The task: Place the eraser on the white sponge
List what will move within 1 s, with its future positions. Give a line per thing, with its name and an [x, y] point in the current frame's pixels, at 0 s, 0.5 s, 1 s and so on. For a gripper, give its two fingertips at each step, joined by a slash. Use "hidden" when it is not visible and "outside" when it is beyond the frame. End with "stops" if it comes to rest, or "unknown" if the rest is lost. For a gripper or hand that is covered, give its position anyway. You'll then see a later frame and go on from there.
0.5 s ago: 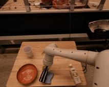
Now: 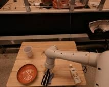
black striped eraser: [46, 78] [47, 80] [49, 79]
robot's right gripper: [48, 75]/[47, 74] [50, 76]/[47, 76] [55, 76]/[45, 75]

